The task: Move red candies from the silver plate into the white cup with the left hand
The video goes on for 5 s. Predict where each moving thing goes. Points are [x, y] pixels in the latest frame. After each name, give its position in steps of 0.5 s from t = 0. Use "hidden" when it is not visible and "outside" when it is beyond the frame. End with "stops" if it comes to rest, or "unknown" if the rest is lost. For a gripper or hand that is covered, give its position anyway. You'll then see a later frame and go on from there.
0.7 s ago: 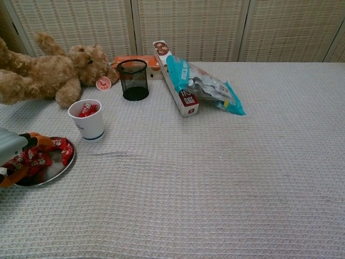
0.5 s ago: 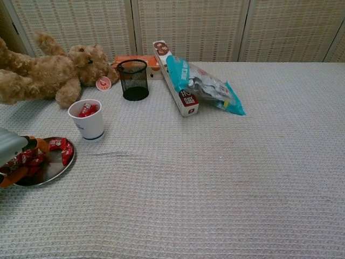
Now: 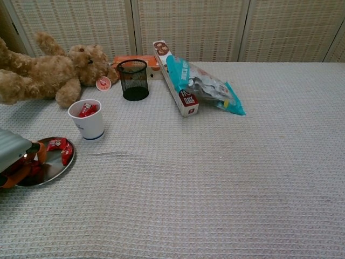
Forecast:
red wrapped candy: [34, 166] [31, 161] [32, 150] [52, 113] [80, 103] [89, 108] stops
silver plate: [42, 161] [42, 161] [42, 161] [42, 161] [42, 161] [42, 161] [42, 161] [42, 161] [39, 160] [41, 161] [31, 164]
red wrapped candy: [57, 144] [57, 144] [57, 144] [57, 144] [57, 144] [57, 144] [57, 144] [57, 144] [55, 142] [53, 144] [45, 147]
red wrapped candy: [67, 154] [67, 154] [67, 154] [67, 154] [67, 154] [67, 154] [67, 154] [67, 154] [64, 151] [64, 153] [55, 158]
red wrapped candy: [32, 172] [32, 173] [31, 173] [31, 173] [31, 173] [31, 173] [31, 173] [32, 173] [37, 172] [46, 172] [37, 175]
red wrapped candy: [14, 167] [14, 169] [15, 170] [15, 170] [15, 170] [15, 170] [15, 170] [15, 170] [22, 172] [30, 174] [21, 176]
robot's left hand: [32, 173] [25, 173] [25, 162] [46, 114] [87, 106] [90, 99] [42, 121] outside [2, 184] [11, 182] outside

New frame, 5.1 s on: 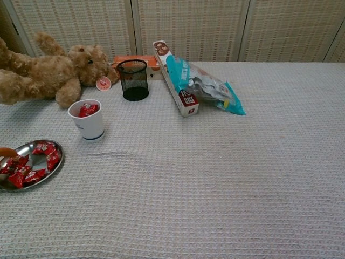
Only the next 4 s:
red wrapped candy: hidden hidden hidden [1, 171] hidden hidden [64, 96] [81, 103] [91, 108]
red wrapped candy: [43, 148] [39, 149] [39, 149] [41, 148] [40, 148] [36, 149] stops
red wrapped candy: [19, 176] [13, 178] [13, 178] [20, 175] [12, 173] [9, 175] stops
robot's left hand: outside outside outside outside outside outside [35, 114] [92, 102] [99, 92]

